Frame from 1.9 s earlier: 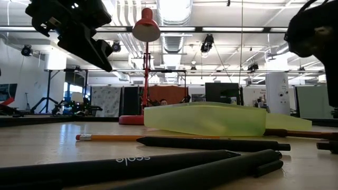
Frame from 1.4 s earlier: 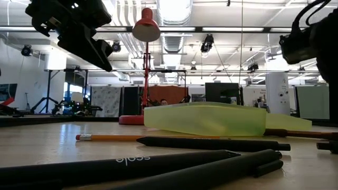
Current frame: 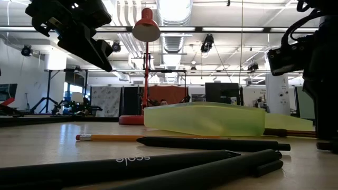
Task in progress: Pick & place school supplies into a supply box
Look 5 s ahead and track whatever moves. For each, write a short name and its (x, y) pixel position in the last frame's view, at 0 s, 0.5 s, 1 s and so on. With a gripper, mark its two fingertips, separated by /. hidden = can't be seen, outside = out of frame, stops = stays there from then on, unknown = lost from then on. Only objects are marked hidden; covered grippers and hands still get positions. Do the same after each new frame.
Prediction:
brown pen: (298, 134) hidden (297, 58) (228, 77) (222, 114) (220, 129) stops
yellow pencil: (153, 138) (153, 138) (153, 138) (153, 138) (153, 138) (153, 138) (153, 138) (153, 138) (153, 138) (151, 138) (143, 134)
robot's left gripper: (110, 71)/(103, 67) (110, 71)/(103, 67) (110, 71)/(103, 67) (110, 71)/(103, 67) (112, 68)/(105, 64) (128, 44)/(126, 32) (104, 62)/(92, 52) (115, 101)/(102, 98) (121, 137)/(111, 139) (96, 166)/(93, 168) (78, 135)/(78, 135)
robot's right gripper: (337, 157)/(336, 155) outside (300, 62)/(300, 63) (217, 76)/(220, 81) (228, 65)/(236, 79) (326, 77)/(330, 88) outside outside outside outside outside

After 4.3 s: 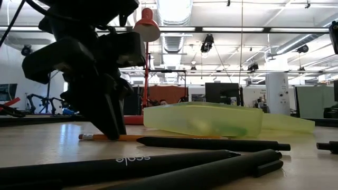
yellow pencil: (155, 138) (144, 139) (142, 127) (138, 128) (135, 130) (132, 131) (129, 131) (120, 131) (143, 129) (137, 131) (137, 131)
robot's left gripper: (105, 159)/(99, 162) (78, 165)/(78, 165) (109, 75)/(109, 75) (126, 84)/(126, 84) (119, 107)/(110, 110) (121, 123)/(112, 125) (112, 138)/(104, 141) (90, 137)/(90, 137) (113, 80)/(113, 80) (121, 102)/(121, 102) (109, 126)/(96, 129)

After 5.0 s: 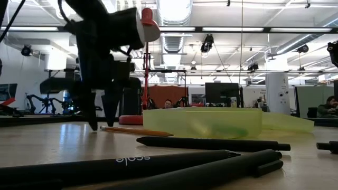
yellow pencil: (137, 131) (134, 132) (132, 132) (131, 132) (107, 119) (116, 128) (119, 131) (115, 131) (122, 129) (132, 127) (129, 129)
robot's left gripper: (109, 126)/(96, 129) (117, 126)/(106, 128) (106, 148)/(100, 150) (96, 142)/(95, 142) (87, 104)/(86, 104) (106, 105)/(106, 105) (93, 125)/(84, 127) (88, 132)/(82, 133) (79, 141)/(79, 141) (102, 117)/(102, 117) (98, 114)/(98, 114)

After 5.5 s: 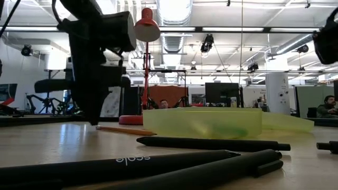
yellow pencil: (126, 131) (130, 131) (124, 132) (100, 135) (73, 139) stops
robot's left gripper: (95, 124)/(95, 124) (116, 119)/(116, 119) (112, 128)/(109, 130) (84, 131)/(78, 132) (68, 103)/(63, 103) (57, 120)/(52, 120) (60, 123)/(56, 124) (66, 121)/(62, 122) (66, 122)/(61, 123) (63, 125)/(59, 127) (63, 126)/(59, 127)
robot's right gripper: outside (279, 82)/(283, 91) (197, 58)/(206, 67) (154, 71)/(164, 79) (160, 81)/(168, 88) (137, 114)/(146, 120) (142, 118)/(147, 118) (140, 122)/(144, 123) (125, 113)/(130, 115) (126, 125)/(131, 125) (135, 136)/(141, 136)

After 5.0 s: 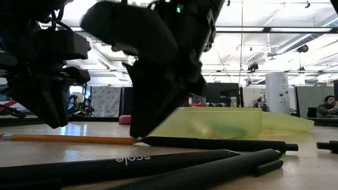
translucent green supply box: (223, 122) (226, 123) (229, 123) (231, 123) (233, 124) stops
black click pen: (219, 144) (211, 145) (204, 145) (197, 146) stops
robot's left gripper: (63, 126)/(59, 127) (60, 128)/(56, 129) (61, 128)/(56, 129) (60, 128)/(56, 129) (60, 128)/(56, 129) (60, 128)/(56, 129) (54, 118)/(49, 119) (13, 110)/outside (16, 125)/outside (20, 126)/outside (20, 126)/outside
robot's right gripper: (135, 136)/(141, 136) (140, 144)/(145, 144) (164, 145)/(165, 145) (147, 143)/(148, 143) (136, 127)/(137, 128) (137, 131)/(138, 131) (139, 123)/(140, 123) (147, 127)/(148, 127) (148, 127)/(149, 127) (135, 131)/(136, 131) (138, 132)/(139, 132)

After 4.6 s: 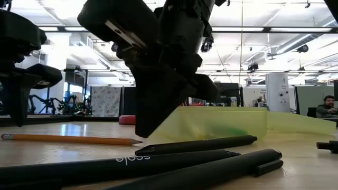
brown pen: (220, 132) (220, 132) (220, 132) (220, 132) (220, 132) (220, 132) (220, 132) (220, 132) (220, 132) (224, 132) (230, 132)
yellow pencil: (72, 139) (72, 139) (72, 139) (72, 138) (71, 133) (71, 128) (73, 121) (77, 113) (81, 105) (107, 103) (148, 104)
robot's left gripper: (20, 125)/outside (20, 126)/outside (20, 127)/outside (20, 127)/outside (20, 127)/outside (18, 127)/outside (20, 123)/(2, 124) (18, 121)/(16, 121) (26, 115)/(24, 115) (57, 65)/(56, 65) (127, 81)/(127, 81)
robot's right gripper: (140, 133)/(141, 133) (137, 131)/(138, 131) (133, 131)/(134, 131) (133, 133)/(134, 133) (133, 139)/(134, 139) (133, 140)/(134, 140) (133, 140)/(134, 140) (133, 140)/(134, 140) (147, 70)/(148, 71) (194, 5)/(194, 5) (198, 10)/(199, 11)

